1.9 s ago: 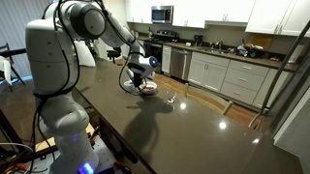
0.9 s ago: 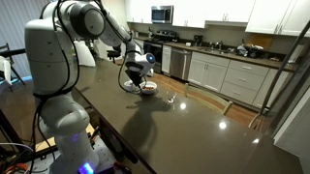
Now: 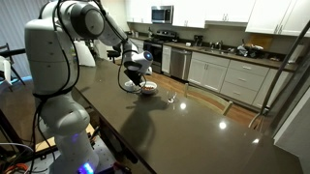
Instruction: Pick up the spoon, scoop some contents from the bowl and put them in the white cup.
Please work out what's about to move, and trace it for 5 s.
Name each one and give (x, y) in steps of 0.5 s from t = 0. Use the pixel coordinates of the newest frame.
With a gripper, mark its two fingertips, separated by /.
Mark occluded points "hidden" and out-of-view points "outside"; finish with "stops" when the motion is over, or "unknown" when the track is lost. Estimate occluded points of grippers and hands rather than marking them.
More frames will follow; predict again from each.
gripper: (133, 82)/(133, 81) (133, 82)/(133, 82) (133, 82)/(133, 82) (133, 82)/(133, 82) (134, 80)/(133, 80) (134, 80)/(134, 79) (134, 80)/(134, 79) (135, 80)/(135, 80) (136, 79)/(136, 79) (135, 78)/(134, 78) (134, 75)/(133, 75)

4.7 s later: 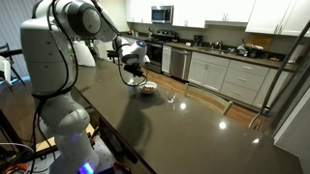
white plastic spoon: (134, 78) (133, 77) (134, 77) (134, 76) (134, 76) (135, 76) (135, 76) (136, 76) (137, 76) (141, 77) (145, 79)
gripper: (135, 77)/(134, 77) (134, 76)/(133, 75) (134, 76)/(133, 76) (135, 76)/(134, 76) (135, 75)/(135, 75) (135, 74)/(135, 74) (135, 74)/(135, 74) (135, 74)/(135, 74) (137, 74)/(137, 74) (140, 74)/(140, 74) (145, 77)/(144, 77)

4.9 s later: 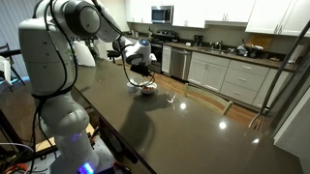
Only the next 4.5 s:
white plastic spoon: (144, 79) (148, 81) (149, 84) (150, 85) (150, 85) stops
gripper: (144, 76)/(143, 76) (146, 80)/(146, 80) (147, 83)/(147, 83) (148, 85)/(147, 84) (149, 85)/(148, 85) (150, 87)/(149, 85) (153, 89)/(148, 84) (154, 86)/(147, 81) (154, 84)/(146, 80) (153, 79)/(144, 73)

